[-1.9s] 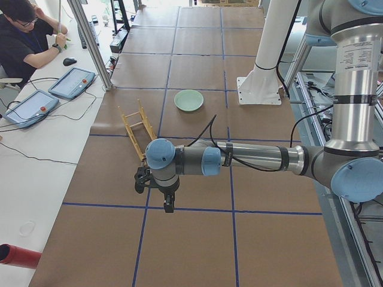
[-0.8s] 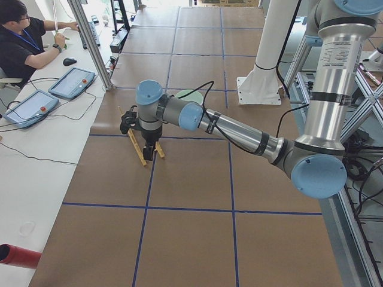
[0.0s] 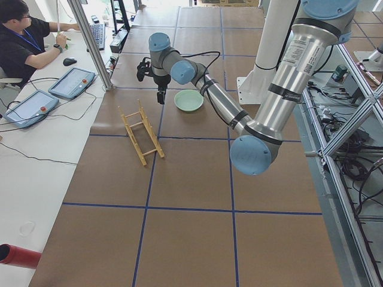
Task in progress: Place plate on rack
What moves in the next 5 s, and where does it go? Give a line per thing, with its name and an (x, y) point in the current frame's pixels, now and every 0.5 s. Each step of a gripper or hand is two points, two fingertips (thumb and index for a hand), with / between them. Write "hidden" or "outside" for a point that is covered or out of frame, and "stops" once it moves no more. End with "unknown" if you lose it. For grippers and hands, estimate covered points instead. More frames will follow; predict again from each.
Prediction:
human hand on the left: (63, 35)/(70, 39) (65, 36)/(72, 40) (67, 38)/(73, 42) (69, 40)/(75, 43) (70, 40)/(76, 43) (70, 41)/(76, 43) (70, 40)/(75, 43) (68, 39)/(74, 42) (67, 38)/(72, 41) (68, 39)/(74, 42) (70, 40)/(75, 43)
human hand on the right: (77, 29)/(82, 29) (63, 24)/(64, 22) (48, 19)/(47, 15) (40, 21)/(37, 16) (50, 37)/(46, 36) (53, 42)/(49, 43) (54, 42)/(51, 44) (56, 42)/(54, 45) (58, 41)/(58, 46) (52, 34)/(50, 35) (44, 26)/(41, 23)
robot's left gripper: (163, 103)/(166, 89) (173, 90)/(174, 76) (181, 89)/(181, 77) (185, 89)/(184, 79) (188, 92)/(187, 83) (189, 95)/(188, 87) (188, 96)/(188, 90) (189, 95)/(188, 91) stops

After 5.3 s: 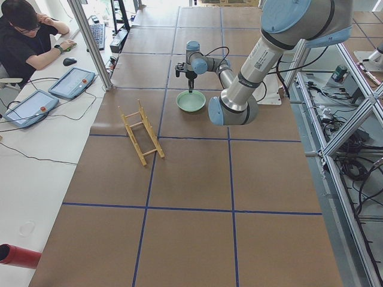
light green plate: (191, 101) (183, 89) (174, 78) (173, 71) (172, 64) (164, 69) (151, 79) (139, 86) (129, 89) (123, 92) (124, 95)
human hand on the left: (71, 41)/(77, 44) (70, 41)/(76, 44) (69, 41)/(76, 44) (70, 41)/(76, 44) (70, 41)/(76, 44) (68, 40)/(74, 43) (66, 38)/(71, 41) stops
human hand on the right: (39, 21)/(35, 16) (40, 20)/(37, 16) (40, 20)/(38, 17) (39, 20)/(37, 16) (39, 20)/(36, 14) (44, 26)/(42, 23) (53, 36)/(51, 38) (57, 41)/(56, 45) stops
robot's left gripper: (191, 93)/(191, 92) (190, 84)/(190, 84) (175, 67)/(175, 67) (171, 52)/(171, 52) (171, 45)/(171, 44) (169, 50)/(169, 49) (156, 61)/(156, 60) (137, 68)/(137, 67) (125, 71)/(125, 71) (121, 76)/(121, 76) (120, 79)/(120, 78)

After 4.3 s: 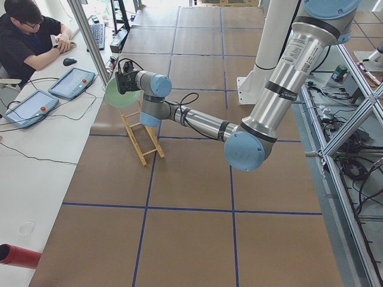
light green plate: (123, 91) (124, 94) (124, 97) (125, 100) (127, 103) (128, 105) stops
robot's left gripper: (122, 75)/(122, 74) (121, 79)/(121, 78) (121, 80)/(120, 79) (125, 82)/(125, 82) (127, 85)/(127, 85) (126, 90)/(126, 90) (126, 92)/(126, 92) (127, 100)/(125, 87) (127, 110)/(128, 93) (124, 121)/(128, 104) (125, 135)/(132, 120)

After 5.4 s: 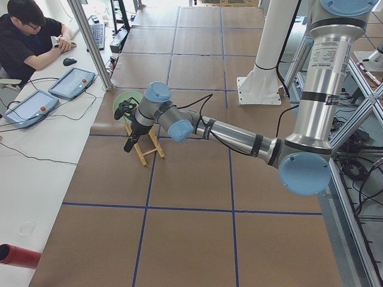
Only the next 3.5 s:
robot's left gripper: (127, 150)/(136, 136) (133, 175)/(143, 159) (150, 201)/(155, 182) (158, 209)/(159, 188) (170, 208)/(170, 186) stops

